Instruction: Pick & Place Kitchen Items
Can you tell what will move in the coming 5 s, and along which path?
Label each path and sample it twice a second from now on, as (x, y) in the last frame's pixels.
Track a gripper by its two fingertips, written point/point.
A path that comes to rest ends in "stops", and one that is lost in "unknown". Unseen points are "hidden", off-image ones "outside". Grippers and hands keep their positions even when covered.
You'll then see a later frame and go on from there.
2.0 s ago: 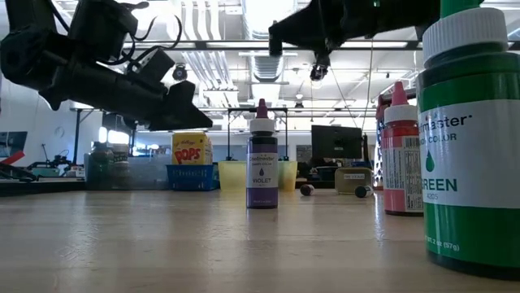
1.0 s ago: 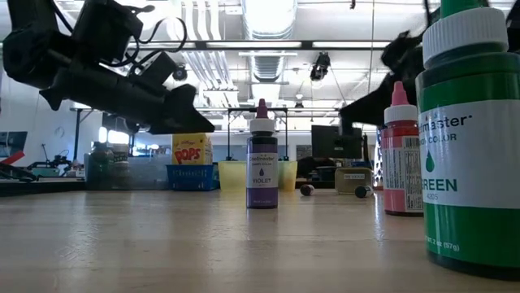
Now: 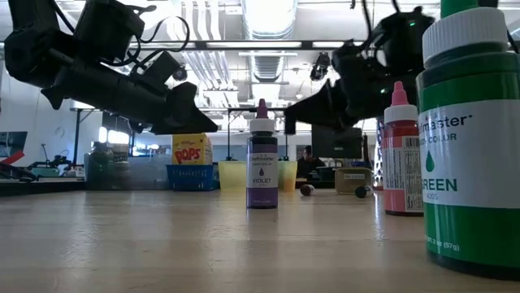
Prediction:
robot's left gripper: (201, 130)/(215, 129) (201, 131)/(215, 129) (201, 130)/(215, 129) (201, 131)/(215, 129) (201, 131)/(215, 130) (201, 131)/(215, 130) (200, 132)/(215, 130) (200, 132)/(214, 130) (200, 133)/(214, 131) (216, 136)/(227, 135) (245, 134)/(251, 135)
robot's right gripper: (282, 116)/(282, 118) (270, 151)/(271, 153) (263, 162)/(265, 163) (257, 179)/(259, 180) (255, 183)/(258, 184) (255, 183)/(261, 185) (274, 116)/(280, 121) (338, 114)/(341, 118) (382, 133)/(384, 135) stops

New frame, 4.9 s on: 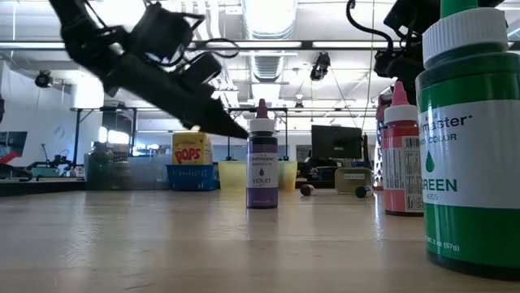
robot's left gripper: (240, 137)/(246, 137) (249, 125)/(254, 123) (244, 133)/(249, 126) (256, 144)/(259, 140) (270, 129)/(276, 122) (263, 136)/(269, 131) (259, 147)/(265, 149) (260, 158)/(267, 160) (274, 148)/(280, 151) (277, 153)/(281, 156) (264, 158)/(268, 160)

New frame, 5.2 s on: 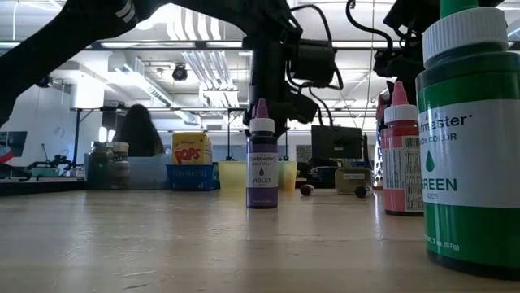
robot's left gripper: (257, 167)/(260, 170) (260, 172)/(264, 175) (259, 171)/(263, 174) (260, 173)/(261, 175) (261, 174)/(262, 175) (260, 171)/(260, 172) (253, 125)/(255, 124) (243, 118)/(246, 117) (249, 137)/(253, 137) (244, 155)/(247, 155) (233, 165)/(236, 166)

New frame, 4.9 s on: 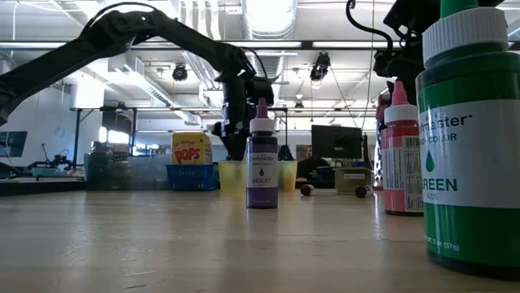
robot's left gripper: (234, 161)/(237, 161) (231, 170)/(235, 171) (230, 171)/(234, 172) (231, 172)/(234, 172) (230, 172)/(235, 172) (231, 160)/(239, 161) (254, 131)/(262, 130) (282, 121)/(295, 117) (297, 153)/(314, 148) (294, 168)/(311, 164) (293, 181)/(311, 178)

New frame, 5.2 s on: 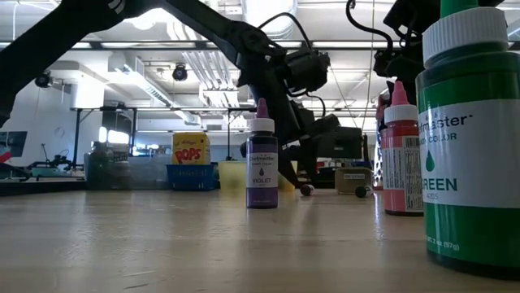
small red bottle with white cap: (308, 190) (307, 190) (309, 179) (311, 168) (304, 140) (284, 86) (291, 81) (305, 73) (310, 67) (310, 60) (311, 54)
robot's left gripper: (295, 183)/(313, 180) (295, 191)/(314, 188) (298, 191)/(310, 189) (298, 187)/(306, 187) (294, 143)/(300, 141) (277, 87)/(280, 81) (291, 91)/(293, 85) (303, 80)/(304, 75) (306, 75)/(307, 70) (309, 70)/(310, 65) (310, 66)/(311, 60)
robot's right gripper: (381, 133)/(388, 137) (382, 133)/(388, 137) (382, 133)/(388, 137) (381, 133)/(389, 137) (380, 132)/(389, 138) (375, 130)/(386, 136) (341, 95)/(347, 107) (331, 79)/(335, 92) (323, 53)/(322, 68) (312, 47)/(312, 60) (311, 48)/(311, 58)

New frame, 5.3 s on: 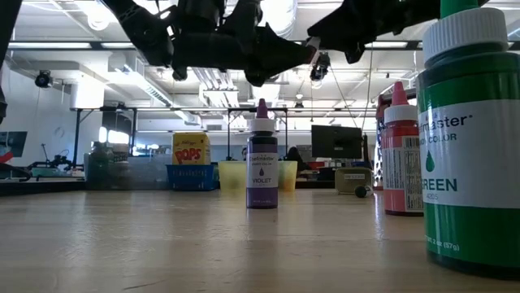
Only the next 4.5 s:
small red bottle with white cap: (312, 50) (311, 62) (318, 64) (323, 52) (323, 50) (323, 50) (322, 49) (318, 45) (321, 56) (323, 74)
robot's left gripper: (310, 58)/(311, 53) (308, 69)/(309, 63) (313, 72)/(314, 65) (318, 57)/(320, 51) (319, 55)/(321, 49) (319, 54)/(321, 49) (320, 52)/(321, 46) (304, 49)/(305, 36) (271, 41)/(271, 28) (225, 23)/(225, 10)
robot's right gripper: (306, 34)/(306, 42) (329, 16)/(326, 27) (315, 41)/(313, 51) (323, 38)/(321, 48) (325, 42)/(324, 48) (325, 42)/(324, 47) (324, 43)/(324, 46) (325, 44)/(324, 47) (332, 53)/(331, 56) (331, 73)/(331, 75)

